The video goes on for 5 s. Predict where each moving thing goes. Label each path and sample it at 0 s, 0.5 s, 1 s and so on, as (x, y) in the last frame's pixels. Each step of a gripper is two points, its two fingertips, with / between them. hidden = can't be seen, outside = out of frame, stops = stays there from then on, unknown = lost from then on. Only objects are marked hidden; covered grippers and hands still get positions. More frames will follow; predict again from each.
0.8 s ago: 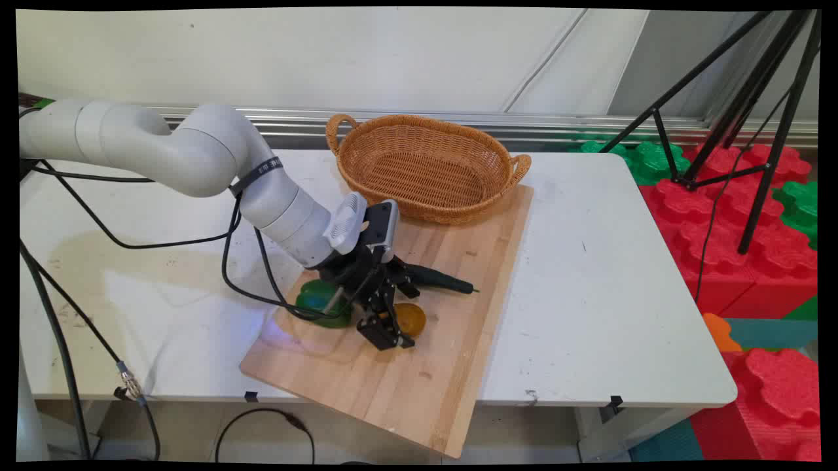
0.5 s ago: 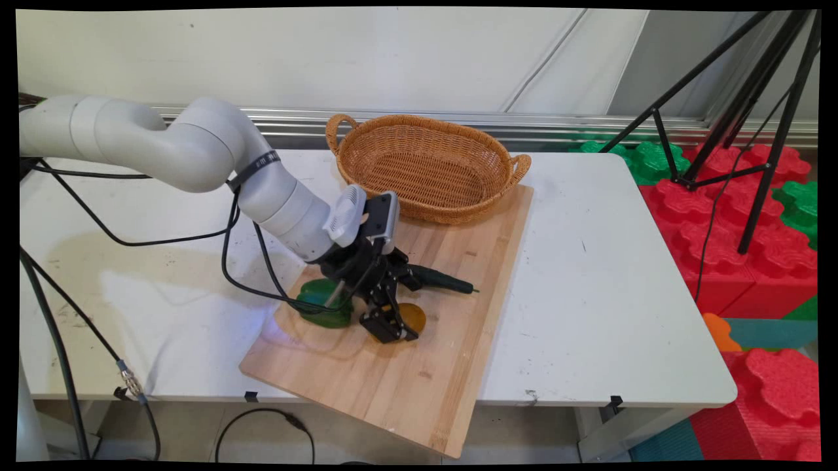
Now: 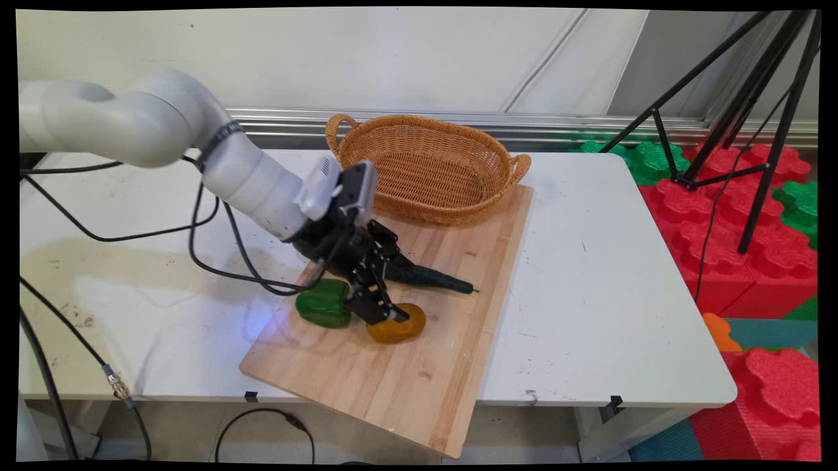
dark green cucumber: (381, 267) (381, 267) (381, 267) (381, 267) (381, 267) (382, 266) (384, 263) (384, 258) (379, 245) (370, 217) (369, 163)
black robot gripper: (406, 318)/(412, 267) (382, 292)/(391, 243) (358, 266)/(370, 219) (349, 261)/(369, 219) (359, 270)/(380, 231) (370, 274)/(385, 239) (375, 273)/(385, 247) (377, 269)/(384, 249) (371, 257)/(378, 236) (361, 232)/(367, 209) (361, 179)/(365, 155)

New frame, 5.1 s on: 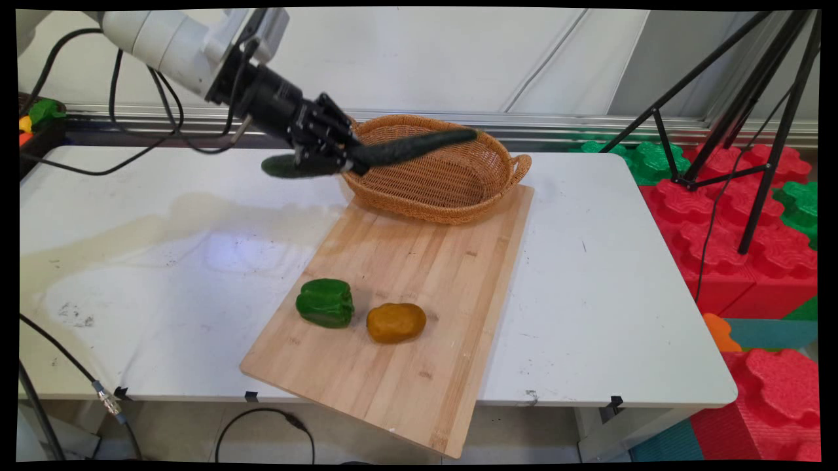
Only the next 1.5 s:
dark green cucumber: (369, 156) (386, 150) (403, 144) (414, 140)
black robot gripper: (361, 171)/(365, 148) (381, 165)/(382, 142) (400, 158)/(400, 137) (412, 153)/(411, 133)

